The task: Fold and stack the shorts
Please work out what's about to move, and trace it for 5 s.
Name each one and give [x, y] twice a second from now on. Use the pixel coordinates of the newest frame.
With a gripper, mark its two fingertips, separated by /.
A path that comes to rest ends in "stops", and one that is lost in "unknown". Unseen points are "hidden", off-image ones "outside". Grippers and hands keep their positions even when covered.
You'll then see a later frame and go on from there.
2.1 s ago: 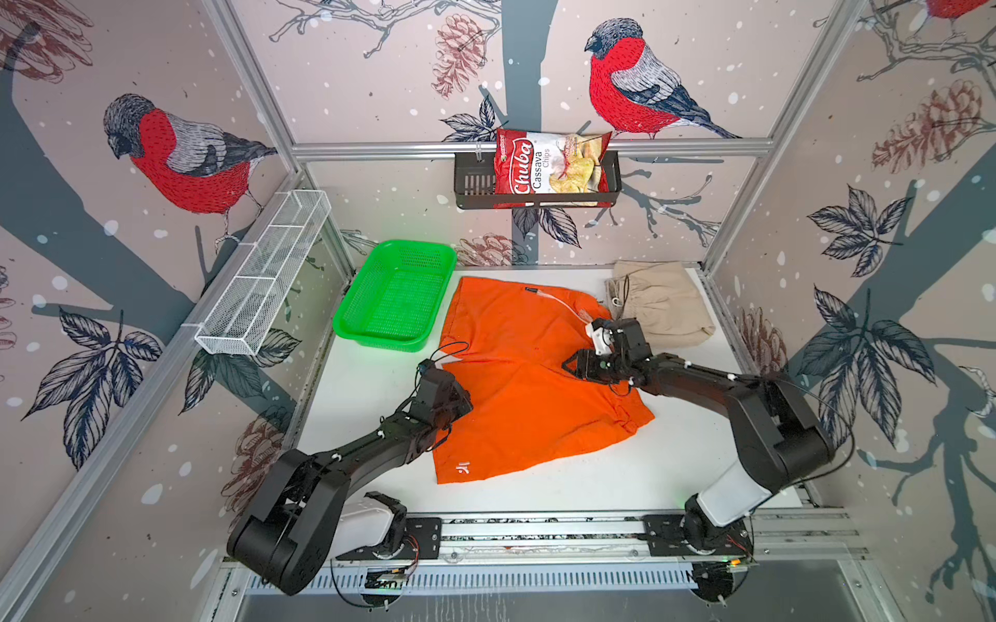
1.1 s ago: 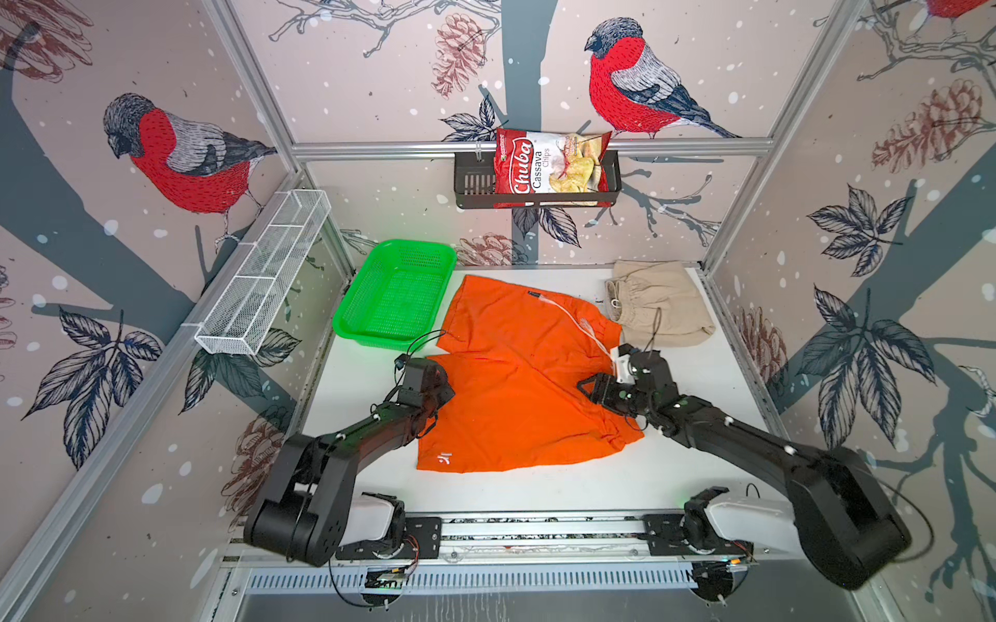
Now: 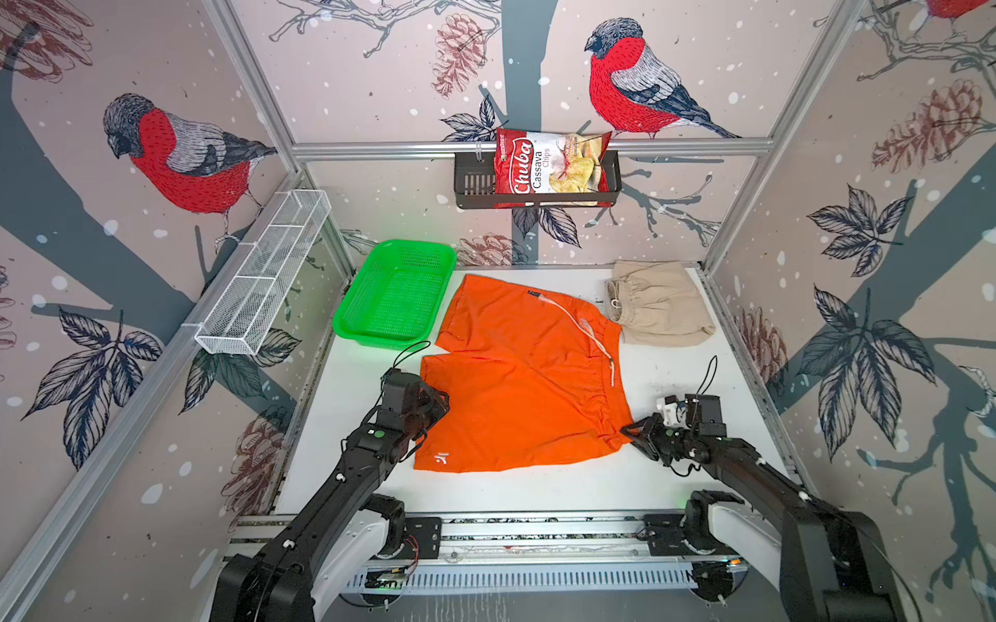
orange shorts: [520, 379] [521, 379] [521, 379] [521, 379] [521, 381] [525, 381] [537, 375] [537, 372] [539, 367] [542, 360] [546, 359]
robot's left gripper: [436, 406]/[447, 395] [421, 436]/[432, 415] [416, 474]/[424, 453] [424, 466]/[428, 456] [420, 456]/[420, 455] [403, 448]/[404, 447] [397, 398]/[397, 398] [414, 337]/[415, 336] [440, 297]/[441, 296] [452, 285]/[453, 285] [465, 284]/[465, 284]
robot's right gripper: [622, 431]/[626, 436] [625, 432]/[626, 433] [626, 433]/[627, 434] [626, 432]/[627, 433] [624, 437]/[625, 438] [637, 437]/[638, 439] [646, 422]/[647, 423] [647, 412]/[649, 413] [653, 400]/[654, 401] stops

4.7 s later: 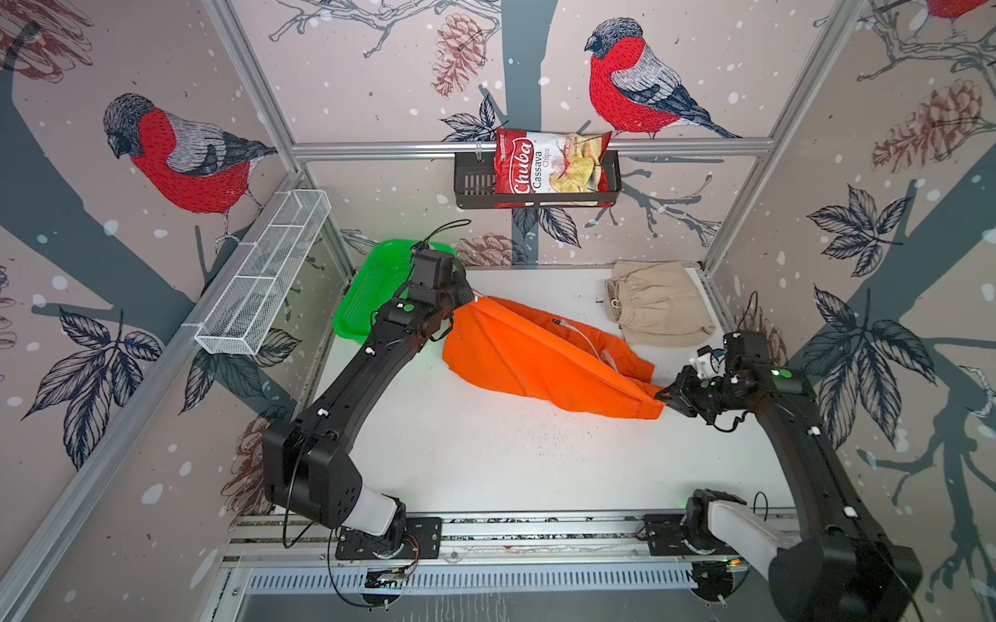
orange shorts: [543, 358] [548, 359] [551, 358] [555, 355] [557, 355] [556, 355] [549, 370] [545, 384] stops
robot's left gripper: [456, 284]/[456, 284] [470, 285]/[470, 285] [487, 289]/[487, 289] [483, 295]/[502, 287] [486, 312]/[500, 306] [490, 355]/[490, 355] [474, 384]/[474, 384] [463, 388]/[463, 388] [462, 405]/[462, 405] [456, 406]/[456, 406] [472, 366]/[487, 363]
robot's right gripper: [658, 397]/[659, 398] [656, 393]/[657, 394] [657, 389]/[658, 390] [660, 355]/[670, 370] [644, 346]/[653, 353] [606, 381]/[614, 386] [614, 403]/[623, 407] [578, 384]/[589, 387] [509, 369]/[519, 369] [518, 322]/[527, 324] [579, 321]/[589, 324]

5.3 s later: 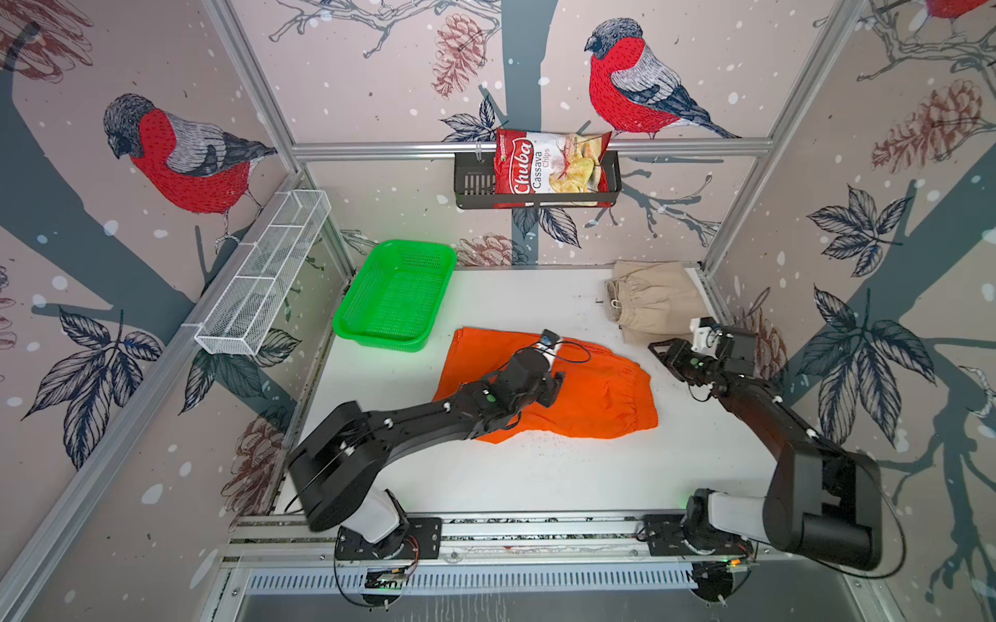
orange shorts: [543, 386] [540, 386] [532, 384] [532, 384] [538, 384] [558, 380] [587, 370] [561, 367] [552, 366] [543, 368] [538, 367]
robot's left gripper: [545, 362]/[564, 373] [638, 392]/[646, 419] [642, 413]/[646, 434] [641, 402]/[642, 405] [641, 400]/[643, 404] [609, 372]/[625, 393] [519, 362]/[540, 366] [497, 392]/[511, 391] [505, 391]/[512, 391] [496, 395]/[506, 394] [476, 367]/[486, 367]
robot's right gripper: [649, 346]/[657, 354] [680, 370]/[685, 381] [676, 374]/[683, 390] [648, 382]/[652, 403] [629, 378]/[632, 401] [639, 370]/[640, 372] [642, 328]/[645, 329] [599, 318]/[602, 319] [558, 329]/[561, 330] [500, 360]/[517, 363] [524, 328]/[539, 332]

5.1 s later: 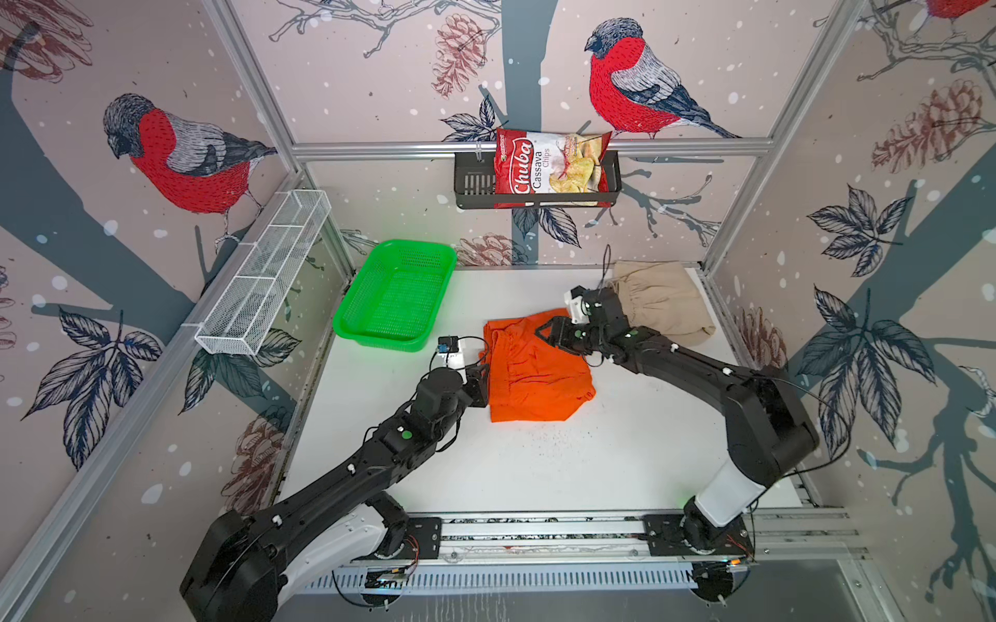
orange shorts: [537, 367] [537, 366] [533, 369] [533, 372] [533, 371] [531, 368] [533, 367] [536, 367] [566, 343] [601, 315] [619, 297]
robot's left gripper: [478, 365]/[488, 365] [504, 357]/[507, 357] [493, 356]/[496, 356] [512, 351]/[531, 360] [577, 390]/[586, 418] [574, 397]/[576, 402] [574, 397]/[575, 398] [579, 392]/[580, 393] [548, 362]/[565, 379] [527, 361]/[545, 376] [522, 358]/[540, 373]
robot's right gripper: [535, 333]/[549, 338] [558, 379]/[564, 381] [558, 402]/[563, 404] [581, 358]/[592, 362] [611, 365]/[622, 373] [604, 374]/[614, 386] [578, 361]/[586, 378] [560, 358]/[562, 364] [590, 320]/[590, 320] [615, 281]/[615, 280] [628, 262]/[629, 262]

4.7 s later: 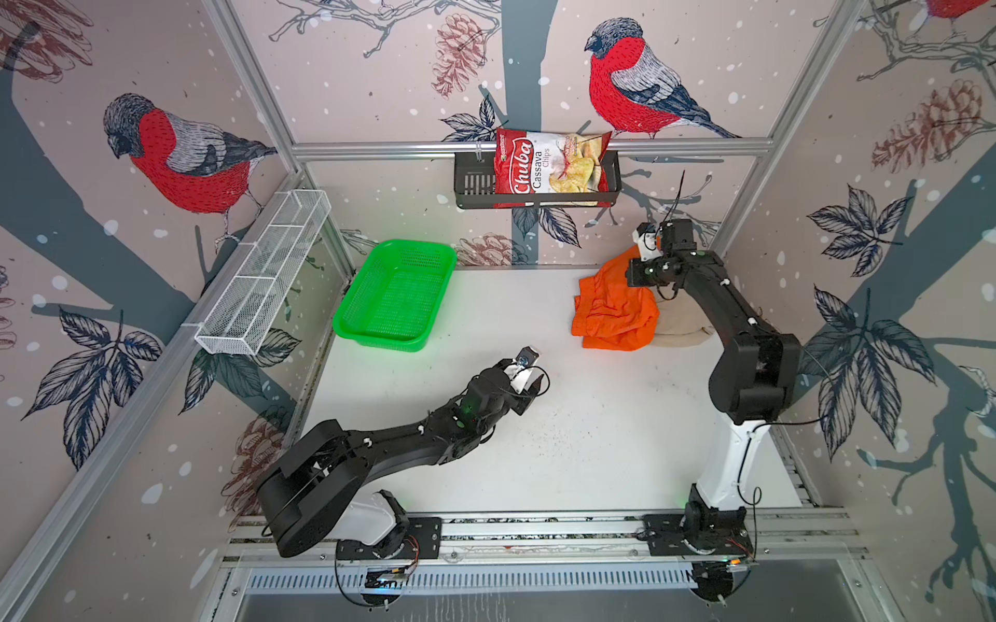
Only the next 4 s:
orange shorts: [615, 305] [624, 290] [636, 286] [645, 297] stops
robot's left gripper: [523, 359]/[541, 374] [521, 357]/[540, 371] [522, 354]/[541, 369] [524, 353]/[543, 367] [483, 335]/[518, 345] [378, 370]/[417, 357] [377, 375]/[415, 368] [368, 352]/[406, 341] [370, 355]/[408, 345]
robot's right gripper: [625, 273]/[625, 273] [631, 252]/[632, 252] [643, 247]/[644, 247] [675, 274]/[688, 277] [693, 263]/[728, 274] [677, 303]/[716, 313] [660, 348]/[697, 355] stops

